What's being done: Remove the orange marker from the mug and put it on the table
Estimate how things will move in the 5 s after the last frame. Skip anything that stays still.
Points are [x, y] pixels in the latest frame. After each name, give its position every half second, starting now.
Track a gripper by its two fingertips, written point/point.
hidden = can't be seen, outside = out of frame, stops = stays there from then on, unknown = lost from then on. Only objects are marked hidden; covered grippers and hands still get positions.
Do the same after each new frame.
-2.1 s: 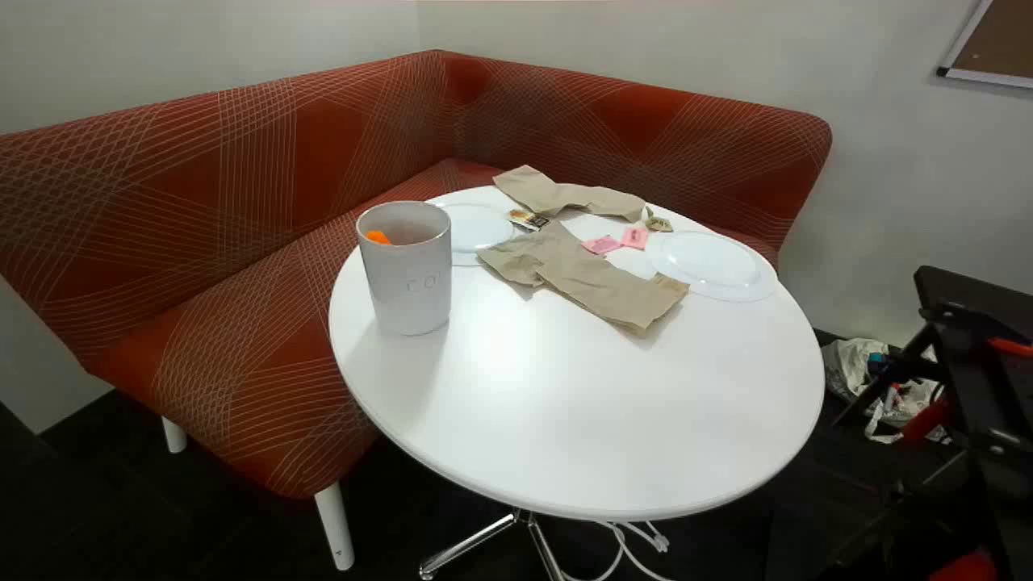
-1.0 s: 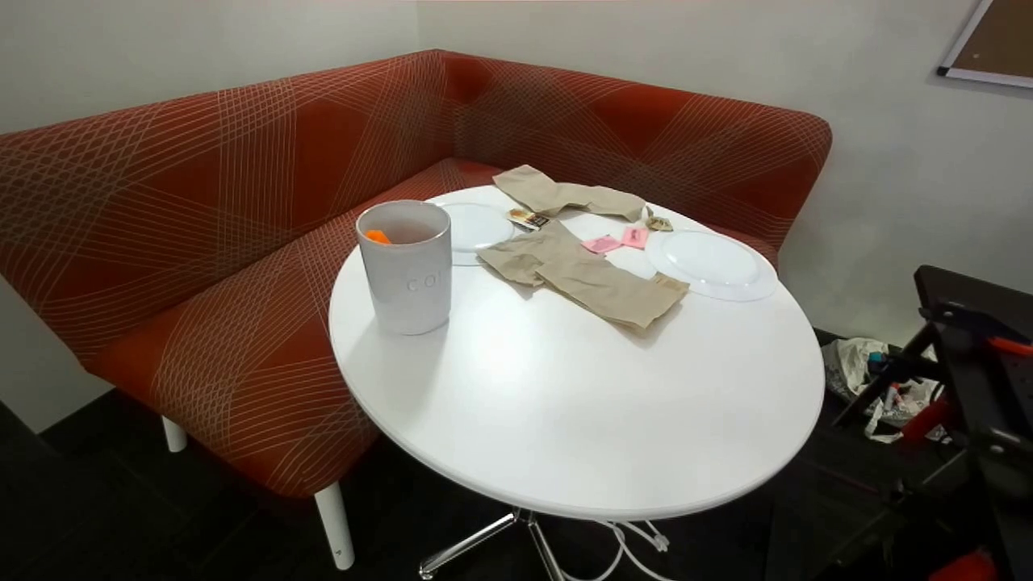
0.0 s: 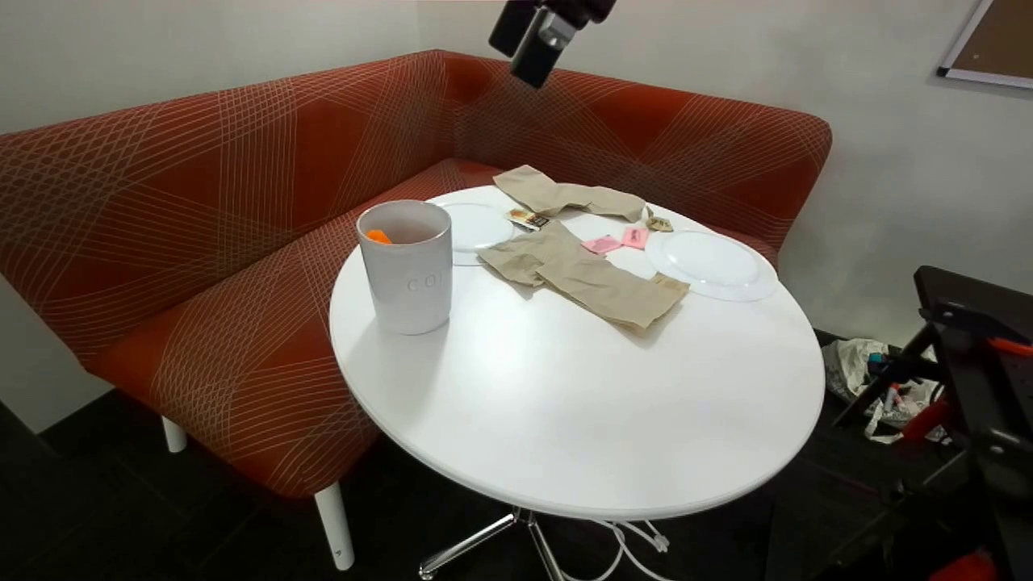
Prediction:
gripper: [497, 49]/[520, 79] [474, 55]/[492, 87] [472, 74]/[496, 113] [452, 108]/[471, 146] [430, 153]/[443, 186] [421, 189]/[430, 221] [412, 211]/[418, 234] [405, 223]/[411, 246] [394, 233]/[398, 256] [389, 238]/[392, 261] [385, 250]/[386, 260]

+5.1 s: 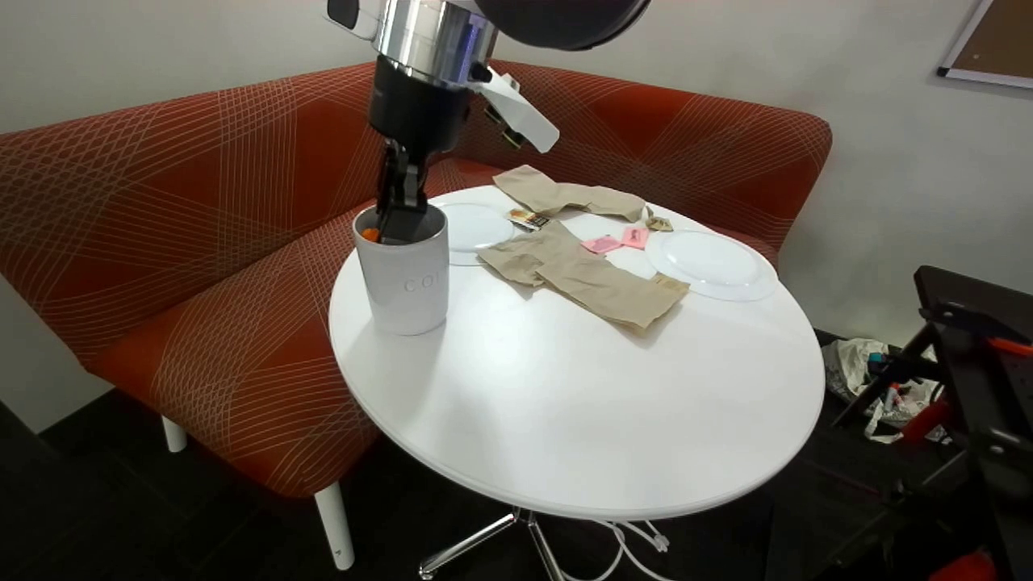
orange marker: [394, 274] [377, 230] [345, 158] [341, 63] [421, 6] [565, 49] [643, 141] [651, 229] [642, 289] [621, 317] [610, 328]
gripper: [384, 249]/[385, 260] [363, 214]/[364, 224] [329, 136]/[329, 146] outside/[278, 7] outside [559, 6]/[563, 14] [642, 120]/[649, 128] [665, 214]/[670, 224] [612, 260]/[613, 272] [597, 293]/[598, 304] [582, 294]/[581, 305]

